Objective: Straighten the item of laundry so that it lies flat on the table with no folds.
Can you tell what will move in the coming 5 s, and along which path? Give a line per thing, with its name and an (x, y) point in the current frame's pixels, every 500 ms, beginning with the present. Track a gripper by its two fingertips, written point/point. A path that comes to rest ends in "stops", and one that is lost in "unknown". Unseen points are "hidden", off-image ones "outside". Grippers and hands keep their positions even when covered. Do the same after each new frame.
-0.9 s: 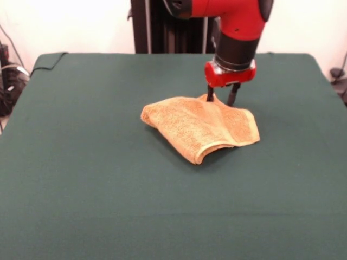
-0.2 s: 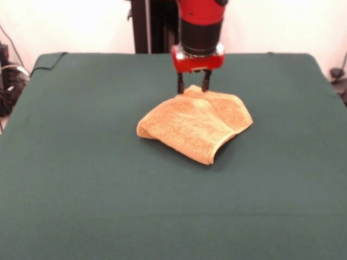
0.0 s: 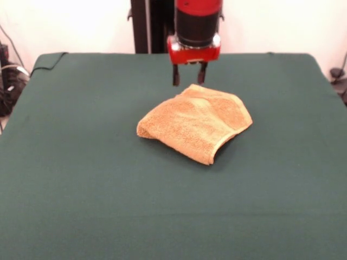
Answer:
robot gripper: (176, 86)/(201, 84) (181, 67)/(207, 66) (193, 74)/(219, 71) (212, 89)/(236, 83) (230, 106)/(249, 96) (233, 114)/(248, 105) (233, 117)/(247, 108) (237, 109)/(253, 97) (239, 93)/(258, 79) (239, 87)/(259, 73) (237, 96)/(258, 82)

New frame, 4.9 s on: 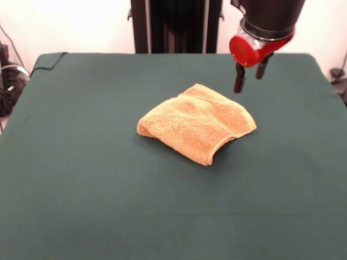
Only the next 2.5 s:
robot gripper: (237, 93)/(259, 79) (236, 111)/(256, 98) (225, 119)/(245, 106) (214, 123)/(234, 110) (206, 123)/(226, 110) (203, 122)/(222, 110)

